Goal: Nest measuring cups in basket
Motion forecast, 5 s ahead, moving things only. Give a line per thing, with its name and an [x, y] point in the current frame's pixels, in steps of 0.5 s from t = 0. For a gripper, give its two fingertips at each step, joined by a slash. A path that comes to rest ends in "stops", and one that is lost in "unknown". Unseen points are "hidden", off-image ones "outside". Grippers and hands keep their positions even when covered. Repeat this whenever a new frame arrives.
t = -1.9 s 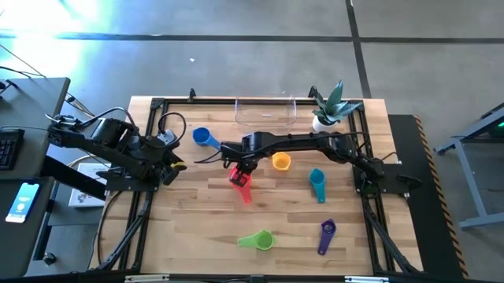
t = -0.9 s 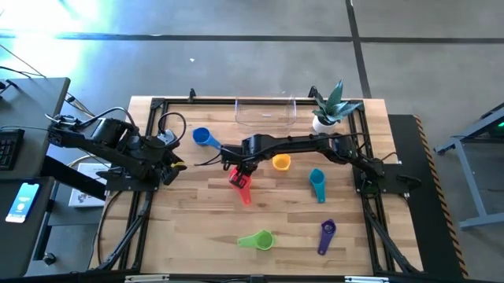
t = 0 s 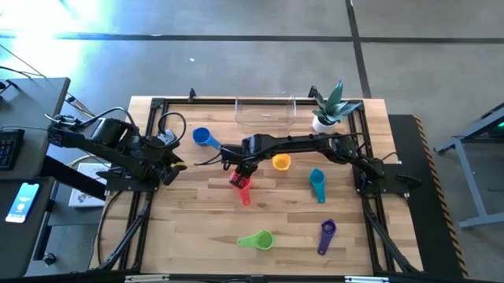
robot's left gripper: [184, 162]/[186, 167] [184, 162]/[186, 167] [185, 161]/[187, 165] [185, 161]/[186, 165] [184, 155]/[186, 160] [186, 142]/[189, 146] [193, 125]/[197, 128] [192, 121]/[197, 123] [194, 125]/[198, 128] [199, 127]/[202, 130] [198, 128]/[201, 131]
robot's right gripper: [243, 173]/[245, 170] [245, 176]/[248, 172] [252, 176]/[255, 173] [258, 193]/[262, 190] [258, 193]/[262, 190] [257, 177]/[260, 173] [270, 162]/[273, 158] [273, 150]/[275, 146] [272, 149]/[274, 144] [269, 148]/[271, 144] [267, 147]/[269, 144]

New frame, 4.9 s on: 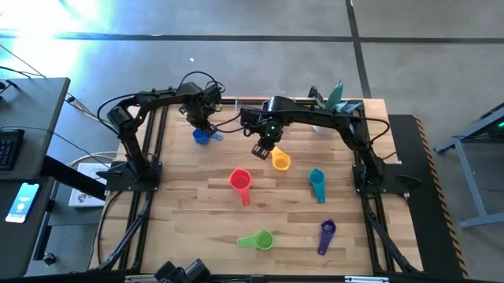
blue measuring cup: [206, 136] [207, 137] [207, 136] [206, 135] [205, 135] [204, 136] [204, 136] [204, 137] [205, 139] [209, 146] [222, 159]
robot's left gripper: [198, 128]/[201, 131] [197, 129]/[200, 132] [198, 128]/[201, 131] [198, 128]/[202, 131] [200, 124]/[203, 128] [197, 121]/[200, 124] [195, 127]/[198, 130] [196, 127]/[199, 129] [198, 129]/[198, 129] [201, 134]/[201, 134] [213, 148]/[213, 148]
robot's right gripper: [268, 148]/[270, 144] [264, 147]/[267, 143] [264, 147]/[266, 143] [263, 146]/[265, 142] [263, 144]/[265, 140] [261, 144]/[264, 140] [261, 144]/[263, 140] [261, 144]/[263, 140] [261, 144]/[263, 140] [265, 134]/[268, 130] [275, 117]/[278, 113]

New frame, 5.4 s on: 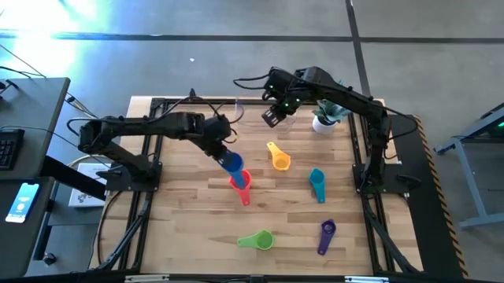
blue measuring cup: [234, 168] [238, 180] [240, 182] stops
robot's left gripper: [226, 157]/[226, 157] [230, 167]/[230, 167] [232, 170]/[232, 170] [232, 171]/[232, 171] [231, 169]/[234, 171] [228, 158]/[231, 161] [215, 151]/[216, 155] [202, 150]/[202, 155] [198, 151]/[198, 155] [197, 145]/[198, 150] [198, 145]/[198, 149]
robot's right gripper: [276, 116]/[279, 113] [277, 116]/[281, 114] [278, 120]/[282, 117] [277, 122]/[281, 119] [278, 123]/[281, 119] [281, 129]/[285, 125] [283, 149]/[287, 146] [282, 161]/[287, 160] [287, 162]/[294, 160] [287, 160]/[293, 159] [288, 165]/[291, 164]

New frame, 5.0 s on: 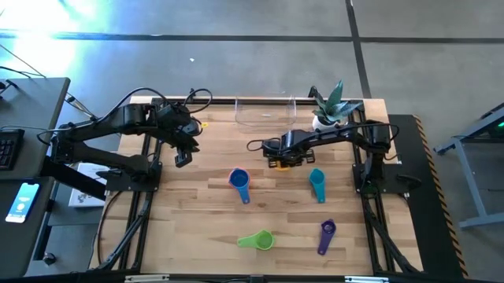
yellow measuring cup: [280, 157] [276, 164] [274, 177] [277, 188] [275, 190] stops
robot's left gripper: [198, 145]/[198, 149] [198, 145]/[198, 149] [197, 145]/[198, 150] [197, 146]/[199, 150] [197, 146]/[200, 149] [197, 146]/[200, 148] [197, 146]/[200, 148] [197, 146]/[200, 149] [197, 146]/[199, 149] [204, 146]/[206, 149] [221, 146]/[223, 150]
robot's right gripper: [288, 165]/[291, 164] [287, 165]/[287, 165] [285, 174]/[285, 174] [283, 177]/[283, 177] [272, 177]/[272, 177] [270, 180]/[270, 180] [270, 180]/[269, 179] [270, 181]/[270, 179] [267, 176]/[266, 172] [269, 162]/[271, 158] [280, 162]/[283, 159]

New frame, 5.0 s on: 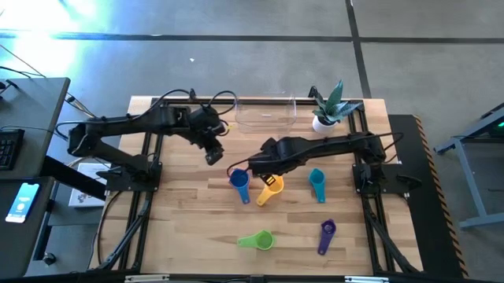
robot's left gripper: [221, 146]/[223, 150] [241, 147]/[242, 150] [260, 153]/[262, 156] [272, 150]/[274, 153] [276, 162]/[277, 165] [274, 172]/[275, 176] [273, 170]/[274, 174] [272, 173]/[273, 177] [270, 176]/[271, 179] [271, 178]/[271, 179] [270, 171]/[270, 171]
robot's right gripper: [280, 162]/[283, 159] [287, 134]/[291, 132] [300, 107]/[304, 105] [303, 101]/[308, 99] stops

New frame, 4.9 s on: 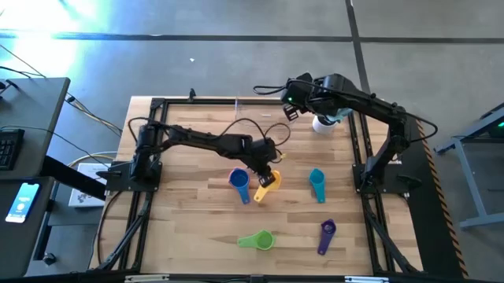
yellow measuring cup: [269, 184] [253, 172] [244, 173] [241, 177] [241, 179] [241, 181] stops
robot's left gripper: [270, 175]/[270, 175] [253, 156]/[253, 156] [237, 159]/[237, 159] [233, 165]/[233, 165] [229, 170]/[230, 170] [231, 173]/[231, 173] [230, 173]/[232, 173] [229, 175]/[232, 176] [228, 171]/[232, 172] [220, 161]/[223, 165] [214, 158]/[215, 162]
robot's right gripper: [303, 100]/[307, 98] [304, 100]/[308, 97] [304, 99]/[308, 97] [302, 105]/[305, 102] [302, 105]/[305, 102] [302, 105]/[305, 102] [302, 105]/[305, 102] [302, 105]/[305, 102] [297, 123]/[300, 119] [291, 157]/[295, 155] [289, 198]/[294, 197]

